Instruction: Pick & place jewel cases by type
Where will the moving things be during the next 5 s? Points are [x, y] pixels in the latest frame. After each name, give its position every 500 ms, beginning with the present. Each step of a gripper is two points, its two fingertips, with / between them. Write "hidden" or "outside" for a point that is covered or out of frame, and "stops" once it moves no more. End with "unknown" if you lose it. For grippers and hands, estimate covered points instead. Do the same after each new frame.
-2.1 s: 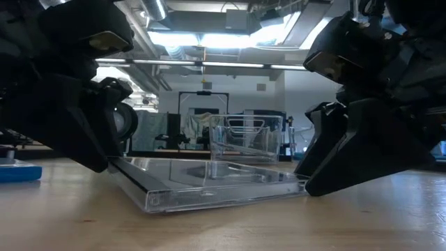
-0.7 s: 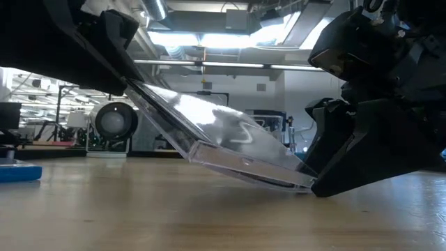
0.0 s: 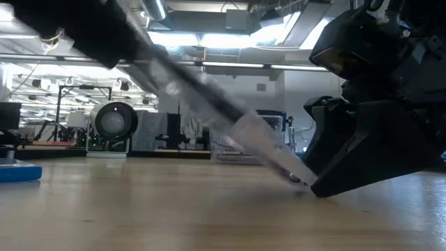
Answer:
clear CD jewel case with black tray: [223, 114] [228, 102] [234, 90] [226, 86] [216, 89] [205, 96] [196, 102] [192, 100] [191, 98] [194, 98] [199, 99]
robot's left gripper: [173, 73]/[166, 64] [195, 35]/[190, 20] [206, 21]/[201, 12] [212, 14]/[206, 10] [211, 15]/[205, 10] [196, 35]/[183, 26] [190, 80]/[174, 76] [189, 82]/[174, 76] [189, 81]/[172, 76] [192, 78]/[179, 70] [191, 78]/[179, 69]
robot's right gripper: [302, 200]/[288, 187] [295, 194]/[281, 181] [281, 185]/[268, 171] [265, 178]/[256, 166] [256, 171]/[249, 160] [246, 156]/[242, 148] [227, 136]/[227, 133] [217, 125]/[219, 124] [218, 127]/[220, 127] [225, 136]/[225, 135] [241, 148]/[239, 145]

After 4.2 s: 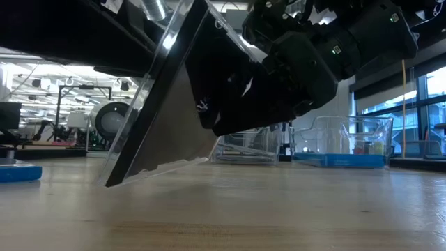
clear CD jewel case with black tray: [191, 98] [196, 99] [202, 99] [207, 99] [217, 97] [227, 96] [233, 93] [224, 88] [204, 87] [166, 125] [171, 197]
robot's left gripper: [191, 80]/[176, 75] [191, 79]/[178, 70] [191, 80]/[179, 70] [193, 80]/[184, 70] [191, 93]/[185, 85] [190, 97]/[184, 90] [196, 80]/[193, 71] [192, 82]/[187, 72] [178, 84]/[166, 70] [174, 126]/[161, 119] [174, 144]/[161, 143]
robot's right gripper: [218, 127]/[220, 127] [233, 144]/[232, 141] [251, 144]/[247, 142] [266, 146]/[260, 145] [277, 147]/[270, 144] [285, 147]/[278, 145] [307, 146]/[295, 145] [291, 136]/[282, 132] [272, 112]/[264, 108] [252, 77]/[245, 74] [257, 84]/[248, 80]

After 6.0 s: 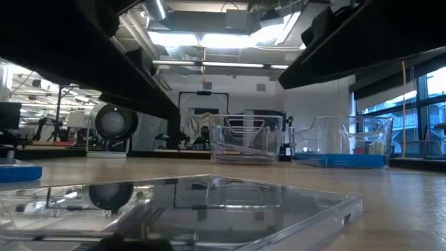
clear CD jewel case with black tray: [174, 213] [174, 213] [185, 213] [191, 213] [198, 212] [205, 212] [202, 209] [206, 202] [215, 190] [229, 155] [227, 155]
robot's left gripper: [182, 112]/[161, 95] [102, 158]/[28, 151] [76, 205]/[12, 228] [84, 206]/[21, 232] [90, 203]/[31, 228] [103, 197]/[76, 208] [114, 173]/[84, 185] [127, 156]/[99, 169] [142, 139]/[125, 150] [154, 111]/[149, 118] [161, 110]/[155, 121]
robot's right gripper: [308, 71]/[286, 81] [330, 93]/[305, 103] [361, 154]/[327, 152] [406, 210]/[358, 197] [381, 222]/[343, 207] [366, 212]/[334, 200] [364, 211]/[333, 199] [356, 209]/[327, 198] [355, 209]/[326, 197] [355, 209]/[326, 197] [355, 210]/[323, 195]

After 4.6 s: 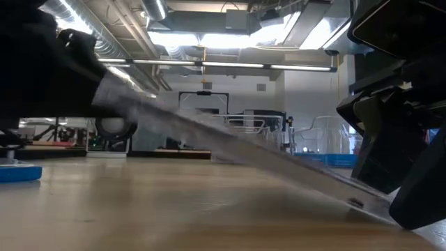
clear CD jewel case with black tray: [231, 148] [226, 156] [220, 163] [203, 149] [198, 129] [206, 103] [211, 45] [215, 2] [219, 46] [235, 106] [239, 124]
robot's left gripper: [157, 102]/[155, 108] [162, 108]/[156, 120] [157, 112]/[137, 140] [159, 102]/[141, 132] [169, 89]/[158, 107] [169, 76]/[162, 86] outside outside [215, 34]/[216, 32] [228, 89]/[230, 87] [228, 110]/[230, 107]
robot's right gripper: [355, 209]/[326, 197] [356, 210]/[323, 195] [355, 209]/[321, 193] [355, 209]/[320, 192] [316, 165]/[288, 158] [291, 147]/[270, 137] [313, 71]/[309, 67] [307, 81]/[306, 75] [314, 92]/[312, 84] stops

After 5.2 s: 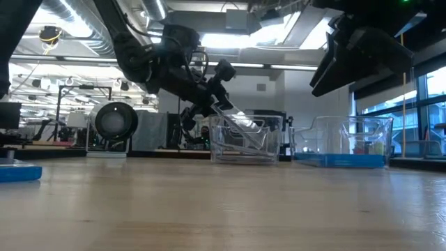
clear CD jewel case with black tray: [240, 128] [244, 127] [242, 132] [244, 142] stops
translucent blue disc case: [3, 171] [3, 171] [3, 171] [3, 171] [3, 171] [3, 171] [3, 171] [6, 171] [21, 171] [35, 171] [113, 173]
robot's left gripper: [229, 110]/[232, 107] [227, 111]/[234, 103] [215, 117]/[226, 110] [201, 108]/[212, 102] [158, 86]/[165, 79] [33, 97]/[32, 84] outside outside outside outside [107, 163]/[104, 166]
robot's right gripper: [314, 94]/[312, 86] [315, 95]/[313, 87] [317, 97]/[315, 90] [317, 97]/[315, 90] [299, 89]/[298, 84] [245, 115]/[245, 107] [239, 139]/[239, 130] [238, 137]/[237, 128] [236, 136]/[236, 128] [226, 127]/[226, 119] [223, 127]/[222, 121]

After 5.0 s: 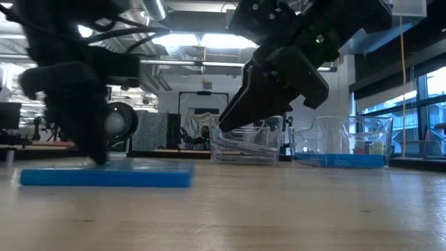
translucent blue disc case: [113, 173] [124, 176] [124, 176] [124, 176] [122, 175] [121, 165] [148, 124] [176, 83] [190, 57] [195, 41] [194, 22]
robot's left gripper: [107, 163]/[104, 166] [131, 147]/[131, 142] [107, 133]/[117, 117] [75, 156]/[93, 143] [79, 182]/[100, 163] [98, 173]/[112, 155] [125, 151]/[129, 143] [162, 92]/[163, 86] [184, 20]/[183, 18] [184, 15]/[184, 13] [184, 7]/[183, 5]
robot's right gripper: [223, 127]/[222, 121] [225, 134]/[224, 130] [221, 136]/[224, 138] [223, 145]/[226, 145] [218, 167]/[219, 167] [201, 179]/[203, 177] [209, 173]/[209, 169] [249, 111]/[250, 109] [266, 29]/[265, 36] [285, 38]/[279, 43] [274, 20]/[272, 35]

